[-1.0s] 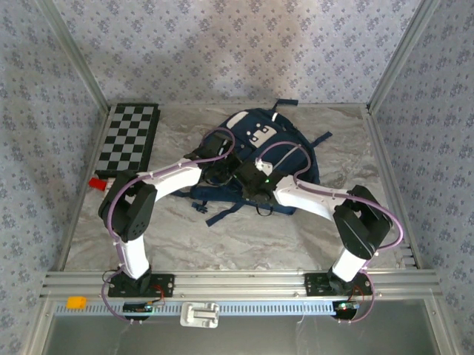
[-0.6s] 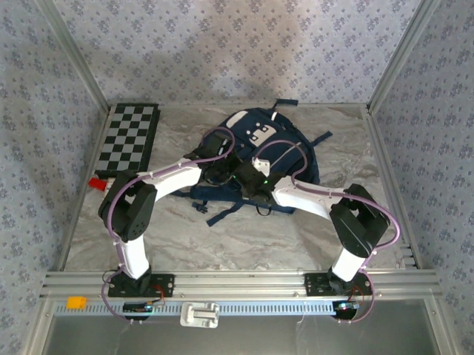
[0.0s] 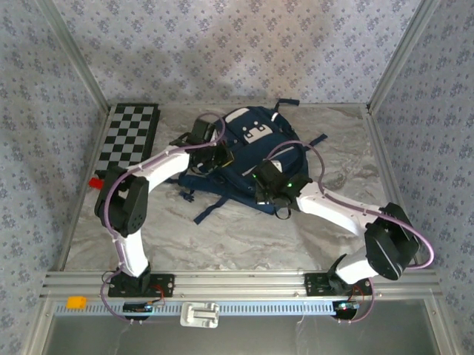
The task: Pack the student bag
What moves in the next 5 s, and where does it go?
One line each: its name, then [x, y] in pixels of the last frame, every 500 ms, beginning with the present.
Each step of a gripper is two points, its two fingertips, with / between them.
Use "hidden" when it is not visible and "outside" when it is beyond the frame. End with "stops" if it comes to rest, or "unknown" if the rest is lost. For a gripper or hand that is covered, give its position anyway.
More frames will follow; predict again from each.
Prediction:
navy blue backpack: [250, 158] [245, 155] [241, 154] [237, 154] [235, 154] [235, 154] [234, 153] [233, 152] [232, 152] [228, 153] [226, 153]
robot's left gripper: [230, 159]/[230, 159] [212, 162]/[220, 154] [226, 176]/[227, 174] [210, 170]/[210, 170] [198, 163]/[202, 159] [211, 170]/[217, 163] [215, 183]/[222, 172] [223, 176]/[227, 170] [217, 168]/[217, 168] [209, 168]/[209, 168] [165, 169]/[186, 155]
robot's right gripper: [265, 192]/[265, 192] [237, 187]/[237, 187] [238, 188]/[239, 188] [251, 187]/[251, 187] [243, 184]/[243, 184] [238, 186]/[245, 185] [243, 181]/[244, 181] [244, 181]/[244, 181] [255, 178]/[255, 178] [260, 168]/[260, 168] [284, 159]/[309, 159]

